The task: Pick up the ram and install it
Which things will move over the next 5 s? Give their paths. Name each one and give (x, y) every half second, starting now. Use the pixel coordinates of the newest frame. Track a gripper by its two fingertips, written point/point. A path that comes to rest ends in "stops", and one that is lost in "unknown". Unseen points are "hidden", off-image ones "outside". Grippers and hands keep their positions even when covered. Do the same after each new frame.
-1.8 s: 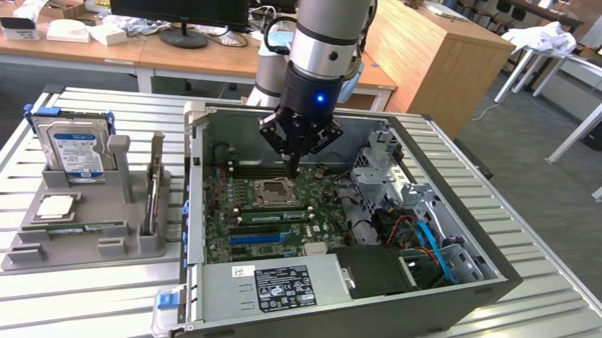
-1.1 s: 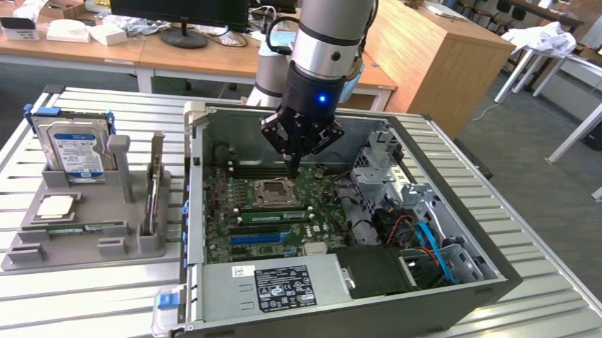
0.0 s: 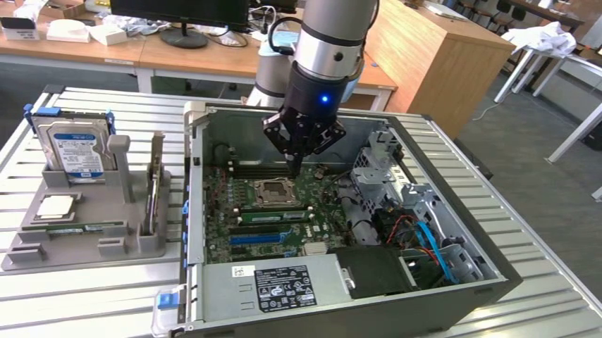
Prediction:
gripper: (293, 170)/(293, 170) (293, 170)/(293, 170) (293, 169)/(293, 169) (293, 169)/(293, 169) (294, 169)/(294, 169) (294, 169)/(294, 169) (294, 169)/(294, 169) (294, 168)/(294, 168) (296, 160)/(296, 160) (295, 159)/(295, 159) (284, 151)/(284, 151)

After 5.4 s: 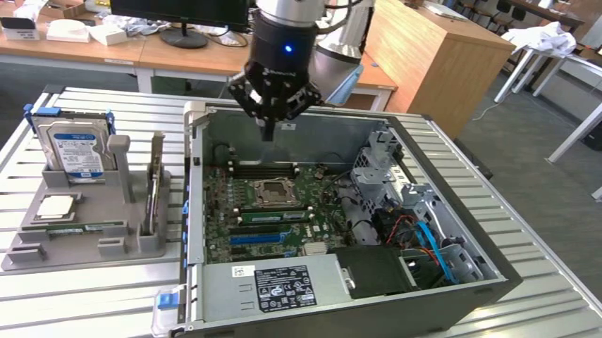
gripper: (268, 139)/(268, 139) (259, 131)/(259, 131) (259, 131)/(259, 131) (259, 131)/(259, 131) (259, 132)/(259, 132) (260, 136)/(260, 136) (261, 141)/(261, 141) (263, 141)/(263, 141) (273, 142)/(273, 142) (286, 142)/(286, 142) (295, 143)/(295, 143)

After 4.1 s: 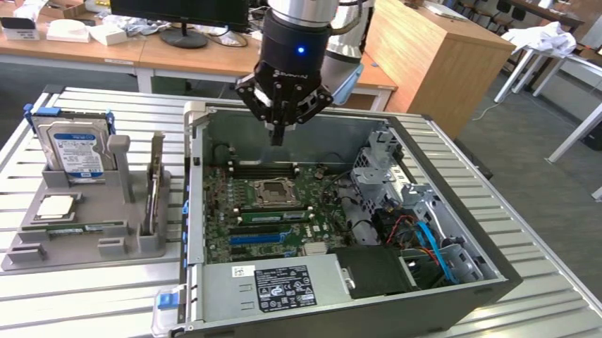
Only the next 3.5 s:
gripper: (276, 142)/(276, 142) (288, 142)/(288, 142) (295, 143)/(295, 143) (295, 144)/(295, 144) (294, 148)/(293, 148) (293, 153)/(293, 153) stops

